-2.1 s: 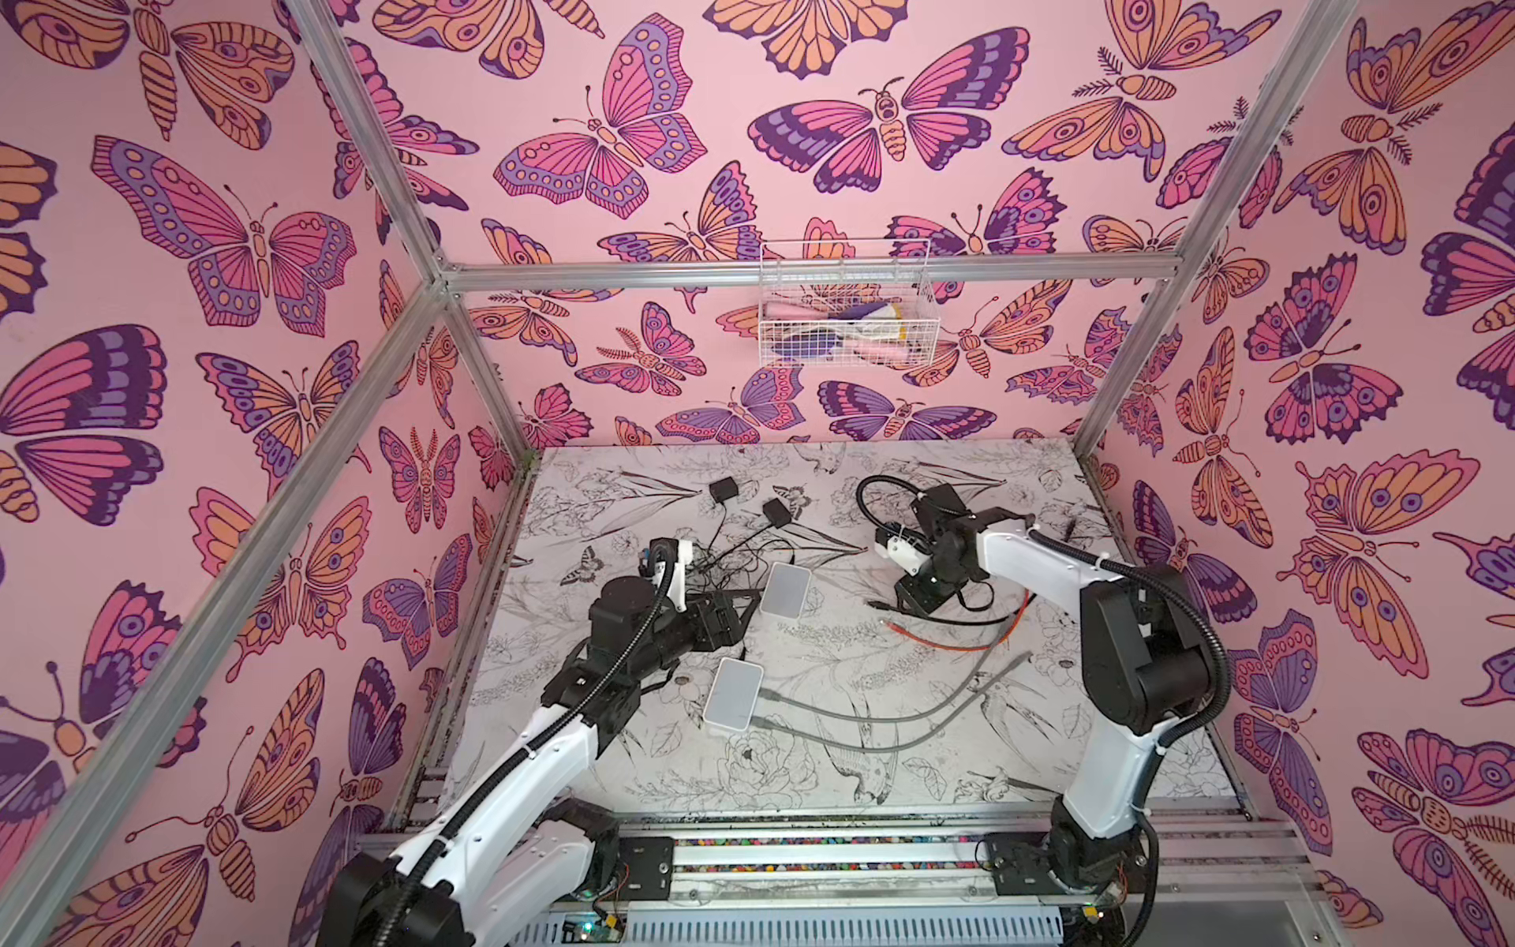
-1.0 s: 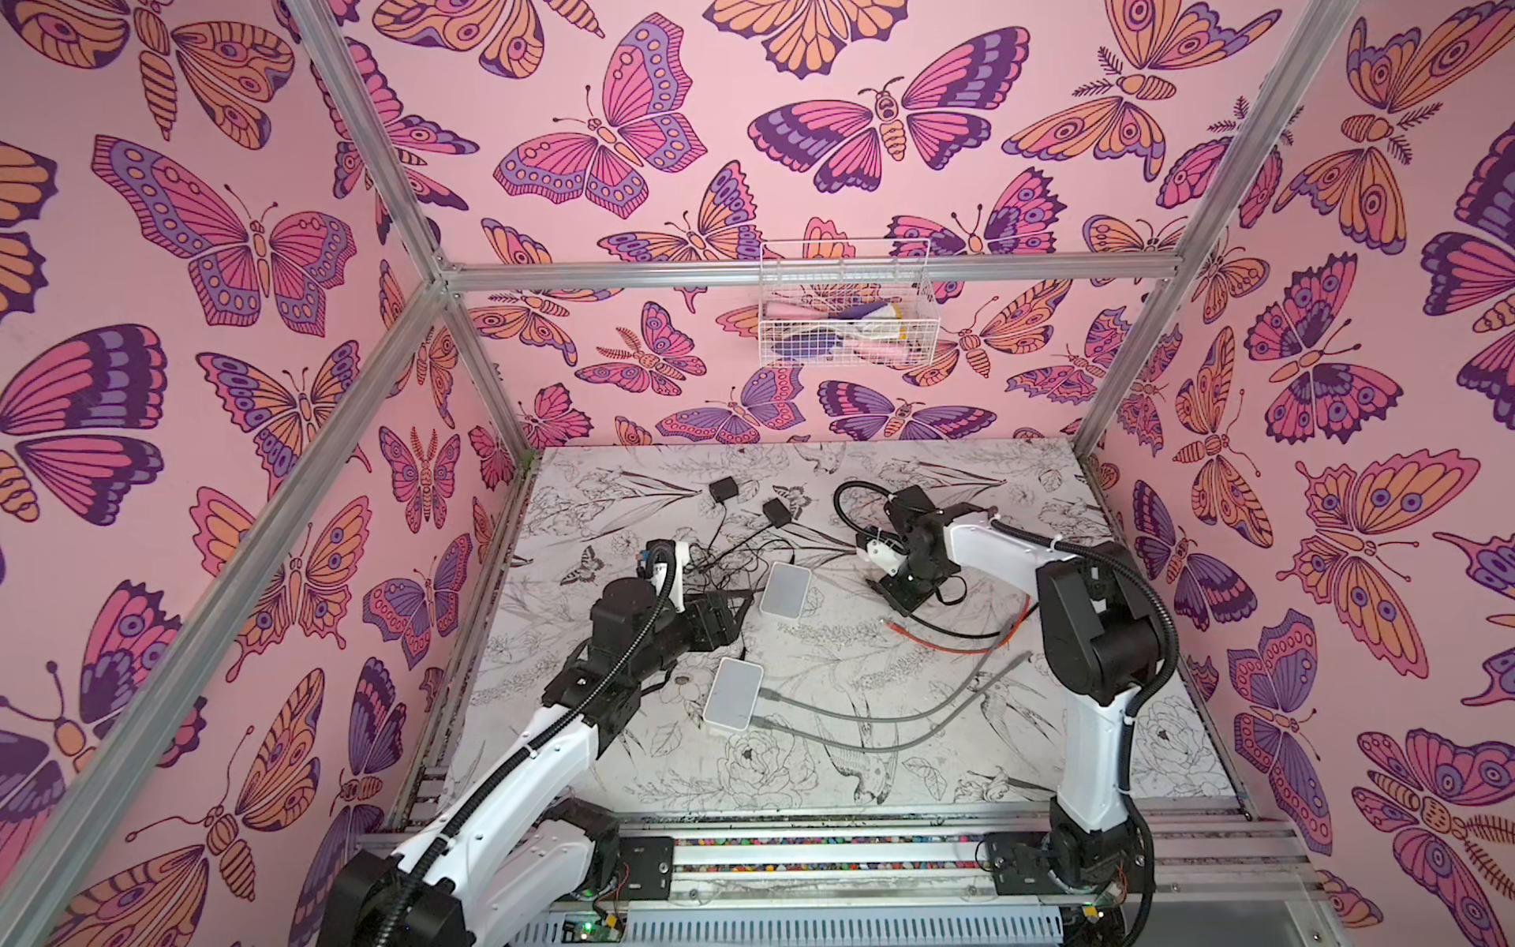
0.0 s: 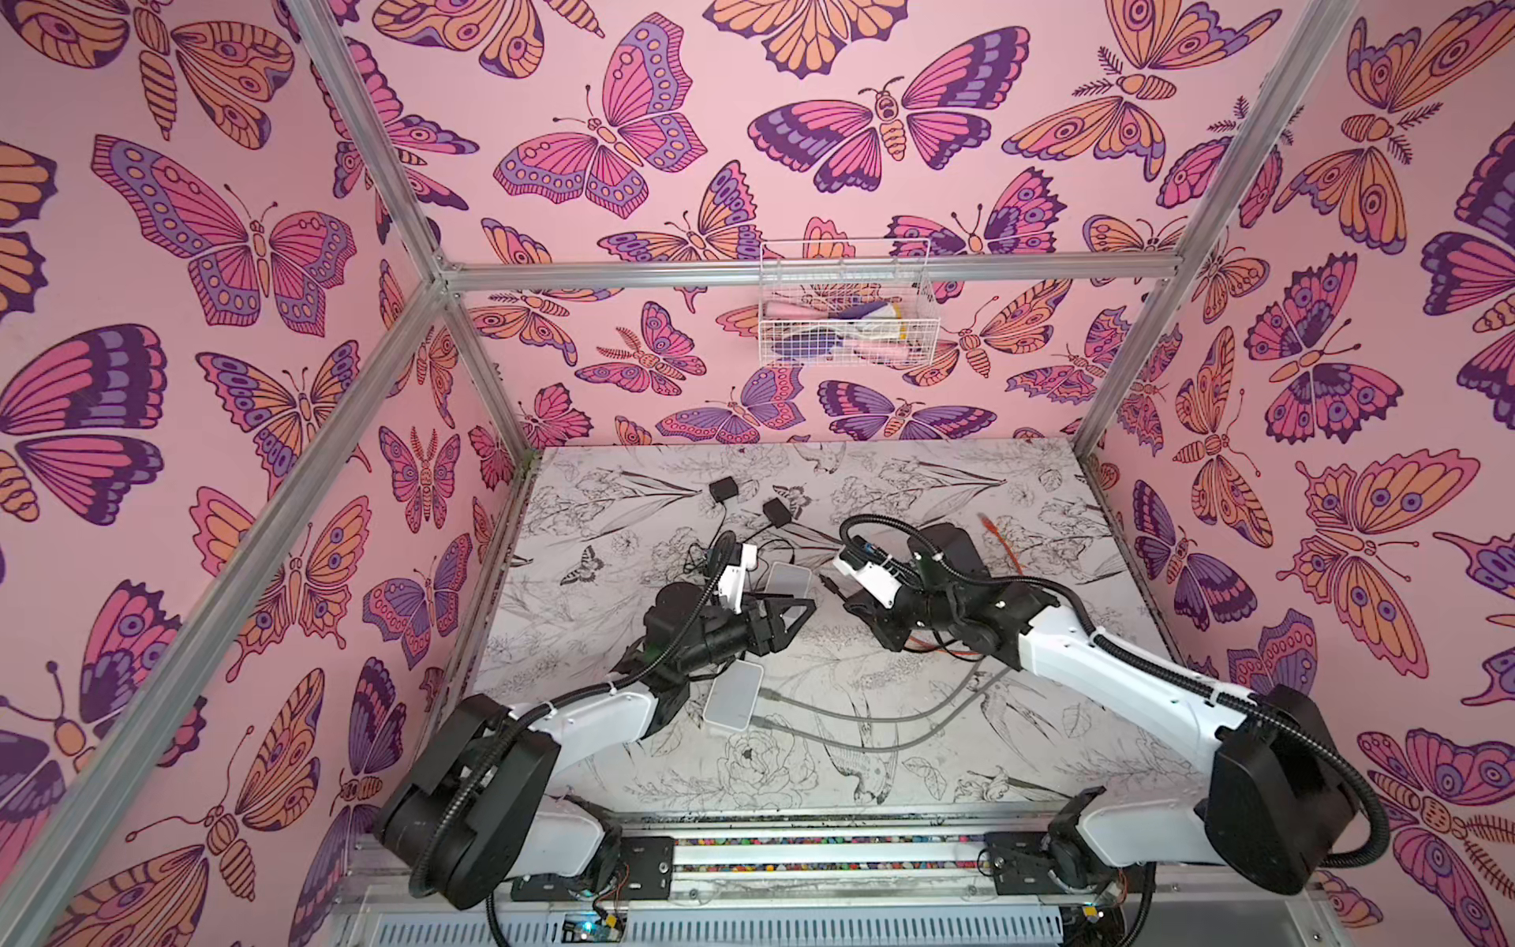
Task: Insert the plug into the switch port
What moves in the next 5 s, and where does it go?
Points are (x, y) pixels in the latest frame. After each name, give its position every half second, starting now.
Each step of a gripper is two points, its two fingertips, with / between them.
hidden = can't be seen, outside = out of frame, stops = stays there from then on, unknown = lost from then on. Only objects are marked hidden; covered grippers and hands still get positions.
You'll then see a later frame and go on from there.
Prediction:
black ethernet cable: (961, 630) (956, 639) (955, 643) (954, 644) (954, 644) (954, 642) (959, 634) (968, 620) (977, 607) (975, 591) (960, 595)
robot's left gripper: (793, 600)/(815, 605) (811, 588)/(826, 595) (820, 590)/(825, 592) (823, 591)/(826, 593) (826, 591)/(829, 593) (826, 591)/(829, 593) (826, 590)/(829, 592) (825, 591)/(828, 593) (789, 582)/(802, 588) (760, 580)/(781, 579) (768, 575)/(790, 575)
robot's right gripper: (846, 607)/(847, 605) (838, 623)/(839, 621) (838, 627)/(839, 625) (839, 634)/(843, 624) (833, 623)/(837, 612) (833, 622)/(838, 610) (834, 616)/(836, 611) (832, 618)/(836, 611) (843, 597)/(844, 596) (866, 546)/(867, 545) (854, 583)/(854, 582)

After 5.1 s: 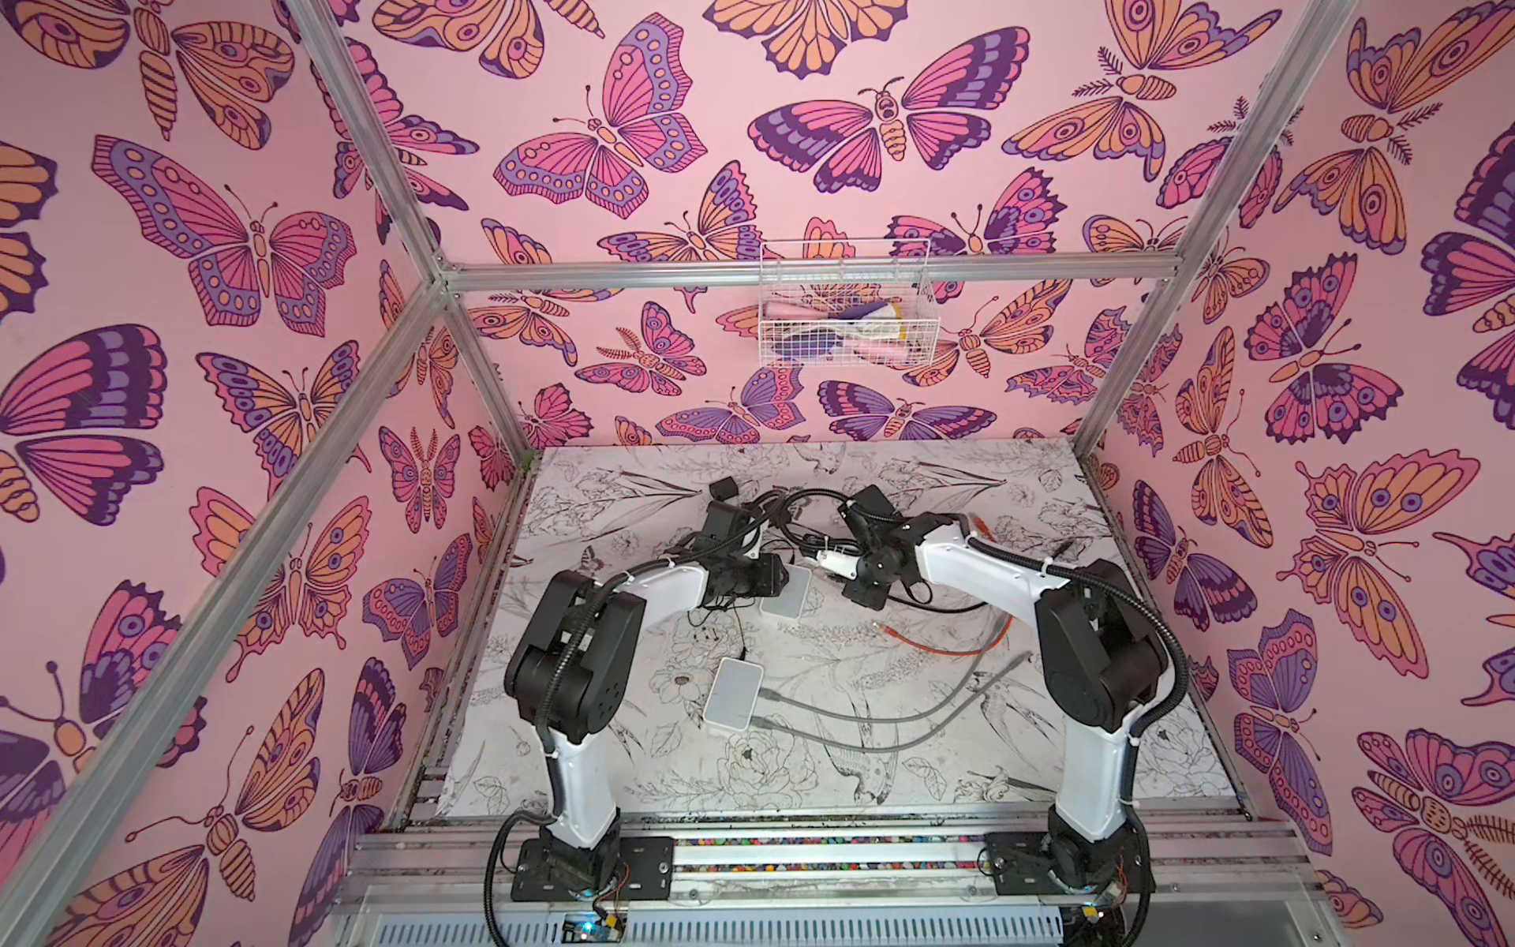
robot's right gripper: (854, 585)/(854, 584) (852, 594)/(852, 593) (840, 601)/(840, 600) (837, 597)/(837, 596) (836, 595)/(837, 594) (836, 592)/(837, 591) (832, 600)/(832, 599) (831, 596)/(832, 595) (827, 599)/(827, 598) (824, 598)/(825, 597) (816, 587)/(817, 586)

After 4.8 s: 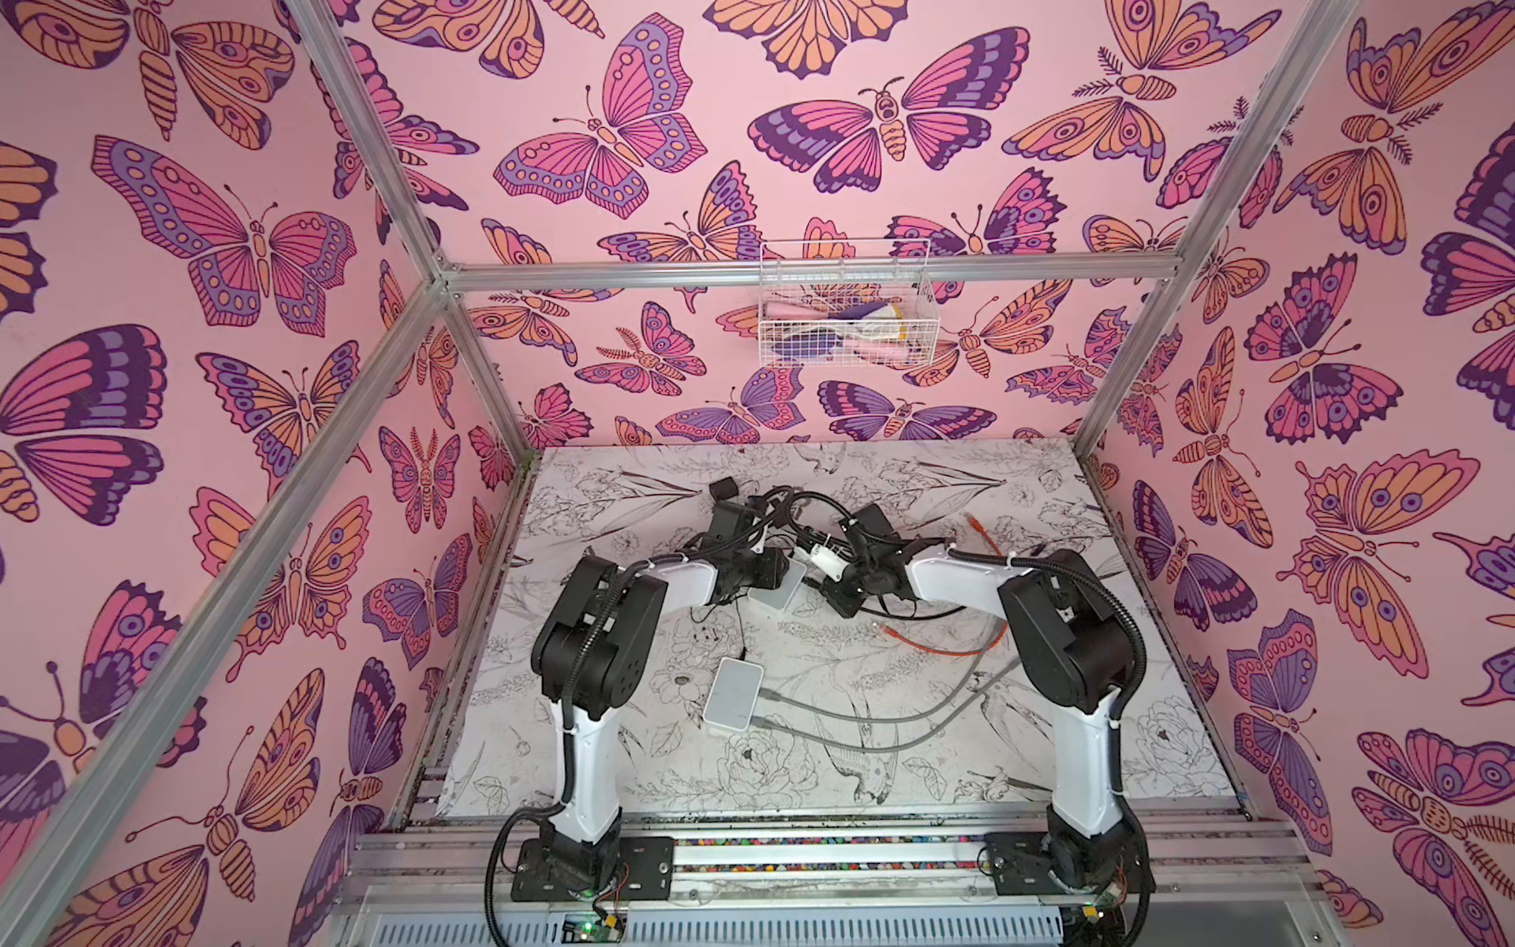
orange ethernet cable: (989, 620) (989, 620) (989, 620) (989, 620) (989, 620) (971, 637) (907, 641) (897, 639) stops
robot's left gripper: (774, 569)/(794, 572) (772, 572)/(792, 574) (758, 584)/(785, 582) (759, 621)/(788, 627) (735, 635)/(764, 642) (722, 647)/(751, 655) (741, 646)/(766, 659) (786, 664)/(810, 677) (800, 649)/(821, 659) (818, 653)/(823, 656) (812, 652)/(817, 654)
robot's right gripper: (819, 591)/(819, 590) (817, 587)/(822, 579) (865, 569)/(879, 555) (886, 632)/(902, 619) (879, 635)/(892, 625) (872, 636)/(875, 634) (841, 652)/(843, 648) (830, 652)/(832, 648) (822, 662)/(824, 658) (823, 665)/(825, 661) (819, 683)/(831, 660)

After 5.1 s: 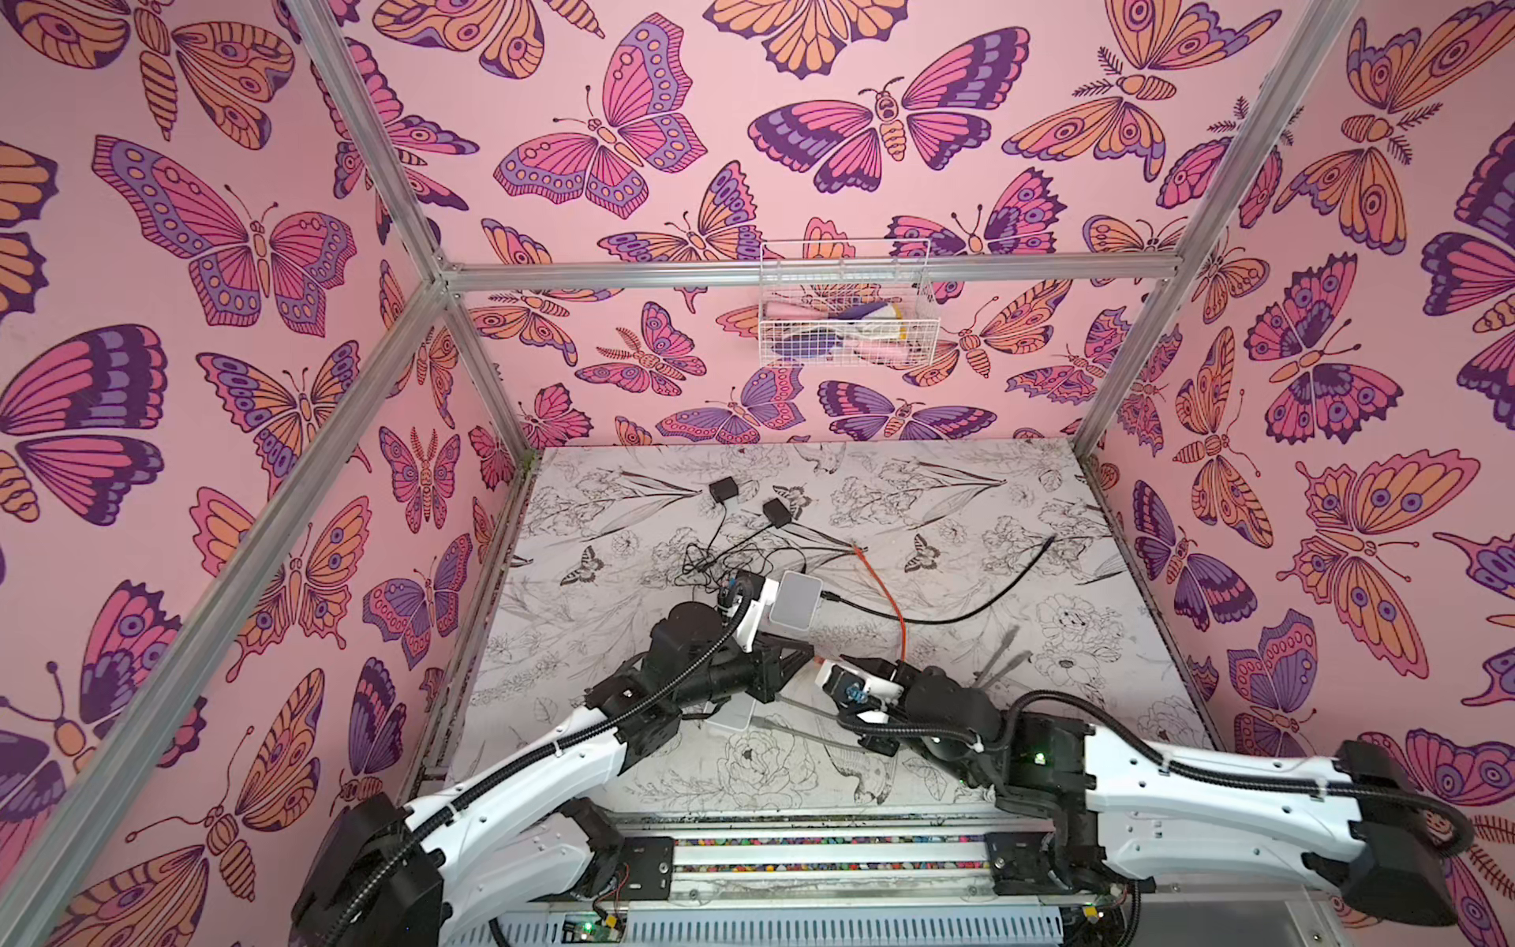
orange ethernet cable: (892, 637) (902, 639) (909, 642) (909, 642) (909, 642) (919, 643) (949, 638) (981, 631) (947, 632) (933, 627) (930, 627)
robot's left gripper: (807, 647)/(811, 649) (816, 645)/(819, 648) (825, 648)/(827, 652) (826, 645)/(827, 649) (825, 646)/(827, 651) (826, 648)/(827, 653) (787, 608)/(803, 622) (754, 615)/(777, 618) (755, 606)/(779, 608) stops
robot's right gripper: (828, 688)/(842, 658) (864, 678)/(879, 644) (851, 683)/(859, 658) (850, 685)/(856, 662) (851, 679)/(858, 658) (848, 676)/(849, 672) (871, 606)/(873, 604) (897, 609)/(897, 607) (859, 638)/(860, 636) (841, 631)/(842, 629) (839, 632)/(840, 630)

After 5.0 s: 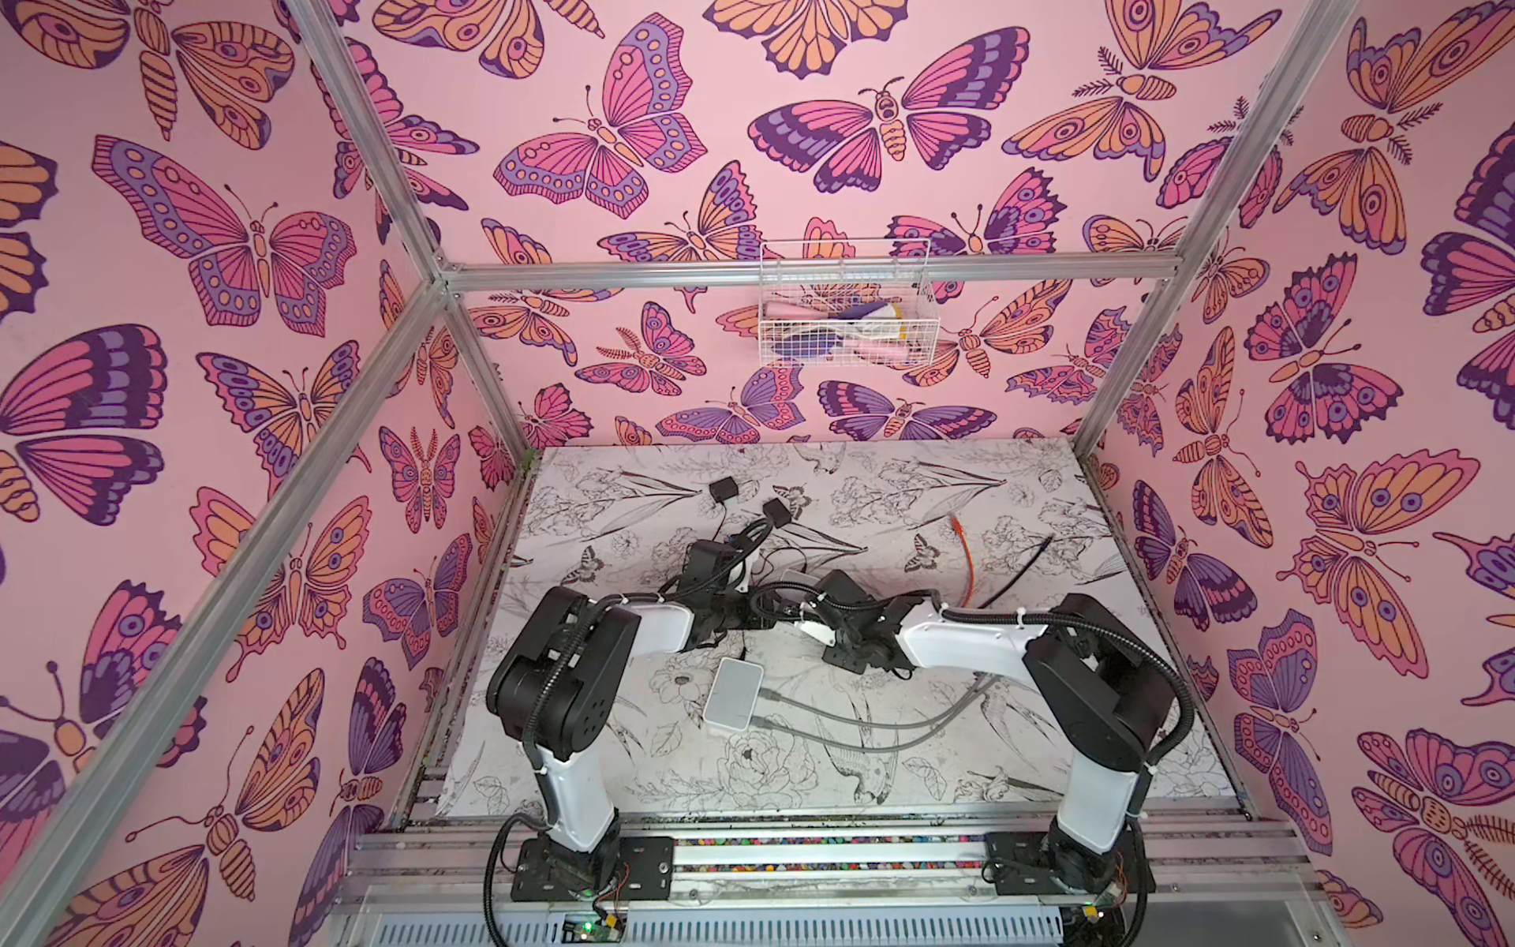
white network switch: (795, 599) (795, 599) (795, 599) (795, 599) (794, 608) (791, 627) (788, 646) stops
black ethernet cable: (954, 608) (954, 608) (954, 608) (954, 608) (953, 612) (951, 621) (949, 630) (944, 639) stops
orange ethernet cable: (930, 627) (929, 627) (928, 627) (928, 627) (927, 631) (926, 637) (926, 644) (926, 653) stops
robot's right gripper: (839, 632)/(840, 630) (842, 631)/(843, 629) (840, 634)/(840, 632) (838, 635)/(839, 634) (835, 632)/(835, 630) (830, 643)/(831, 641) (830, 654)/(831, 652) (832, 662)/(833, 661) stops

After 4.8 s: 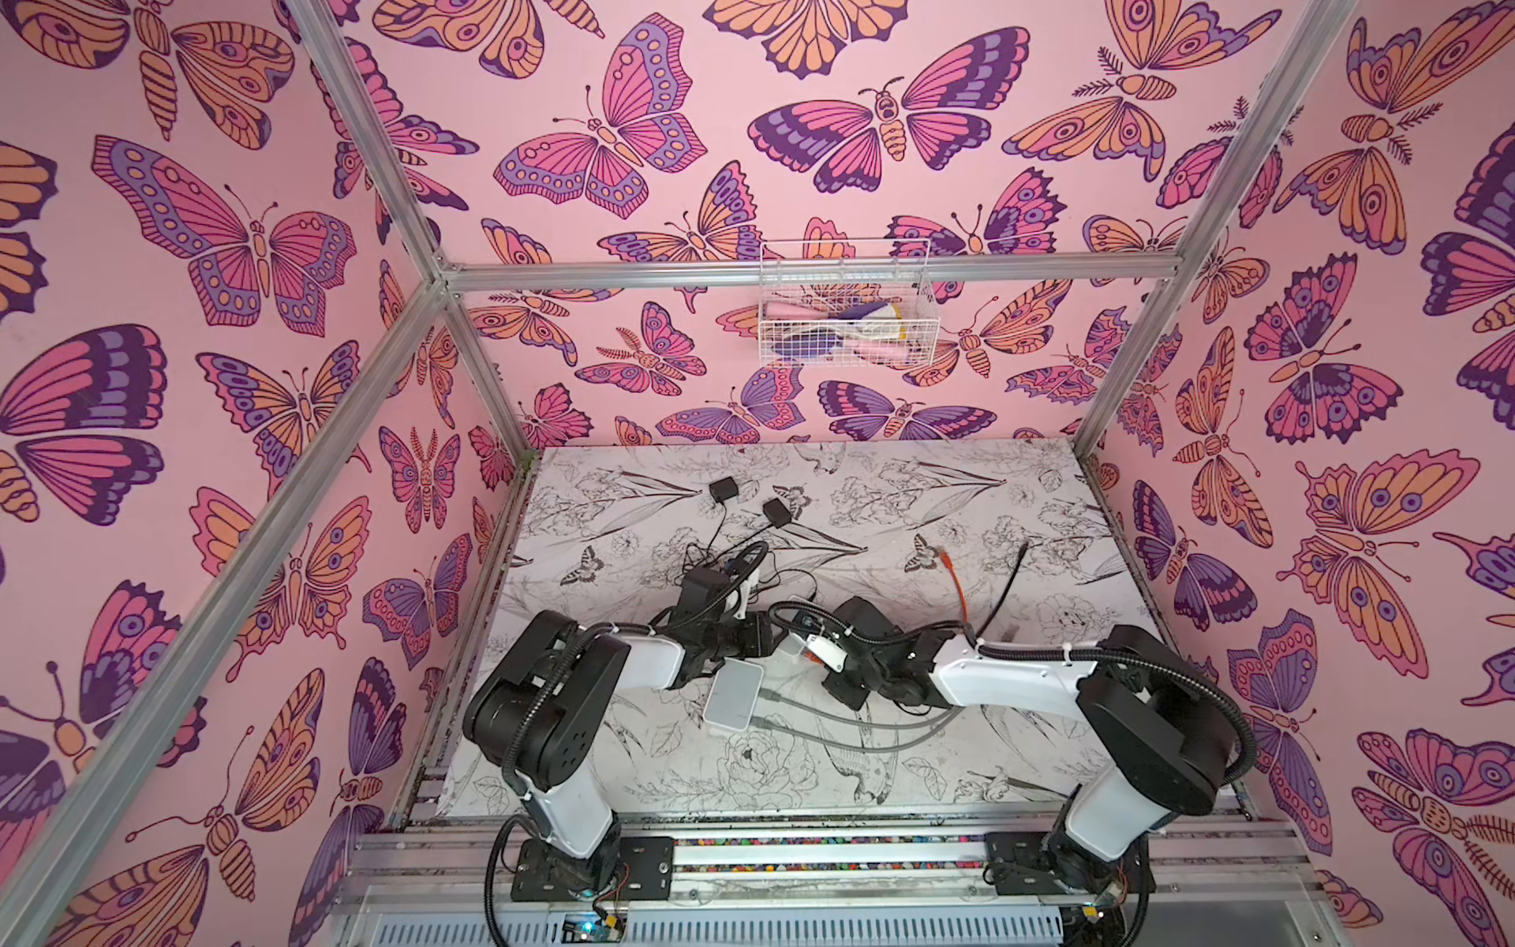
white network switch: (788, 649) (788, 649) (788, 649) (788, 647) (800, 624) (795, 623) (788, 578) (798, 590) (808, 606) stops
orange ethernet cable: (926, 661) (926, 663) (926, 665) (926, 665) (937, 654) (930, 665) (921, 631) (938, 623) (943, 637) stops
robot's left gripper: (771, 631)/(790, 632) (772, 630)/(790, 630) (771, 628)/(788, 628) (770, 625)/(787, 626) (769, 626)/(786, 627) (762, 627)/(780, 627) (760, 629)/(778, 629) (761, 617)/(780, 617) (774, 617)/(792, 611) (768, 599)/(789, 595) (779, 602)/(801, 599)
robot's right gripper: (827, 667)/(828, 665) (825, 667)/(826, 665) (823, 665)/(824, 663) (819, 665)/(820, 663) (843, 647)/(844, 646) (816, 655)/(817, 653) (819, 599)/(820, 598) (841, 612)/(842, 611) (847, 626)/(848, 624) (854, 631)/(855, 630) (853, 643)/(854, 641)

